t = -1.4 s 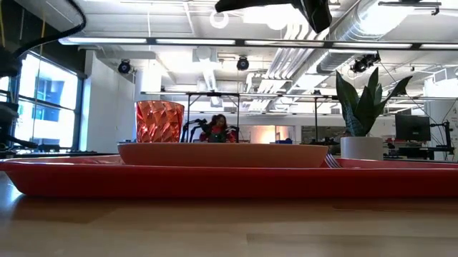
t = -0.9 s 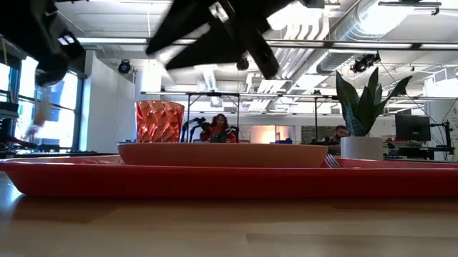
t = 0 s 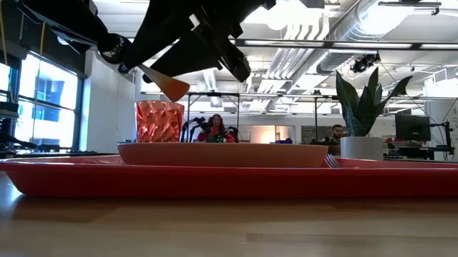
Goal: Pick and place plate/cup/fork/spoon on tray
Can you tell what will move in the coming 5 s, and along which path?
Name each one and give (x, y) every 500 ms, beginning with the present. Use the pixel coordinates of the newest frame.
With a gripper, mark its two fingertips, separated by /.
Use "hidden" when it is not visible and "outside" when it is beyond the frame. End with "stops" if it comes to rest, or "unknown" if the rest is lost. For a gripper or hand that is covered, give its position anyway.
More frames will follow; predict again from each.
robot's left gripper: (111, 44)/(111, 44) (127, 50)/(125, 48) (114, 50)/(109, 43) (124, 37)/(117, 30) (132, 55)/(126, 50) (156, 17)/(153, 11) outside (179, 35)/(179, 35) (162, 48)/(162, 48) (144, 43)/(144, 43) (136, 41)/(136, 41)
robot's right gripper: (134, 65)/(149, 78) (163, 85)/(163, 86) (289, 91)/(290, 91) (335, 169)/(335, 169) (331, 170)/(336, 174) (313, 107)/(323, 112) outside/(250, 5) (338, 6)/(338, 6) (364, 20)/(364, 20) (349, 51)/(349, 51) (352, 60)/(352, 60)

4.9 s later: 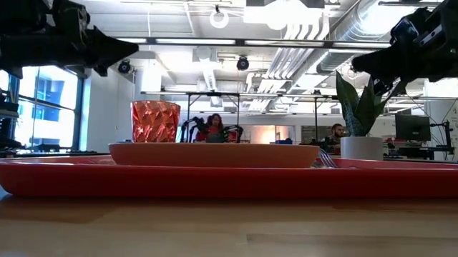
robot's left gripper: (139, 48)/(139, 48) (126, 47)/(126, 47) (125, 70)/(125, 70) (126, 74)/(126, 74) stops
robot's right gripper: (352, 65)/(352, 65) (354, 58)/(354, 58) (353, 77)/(353, 77) (352, 88)/(352, 88) stops

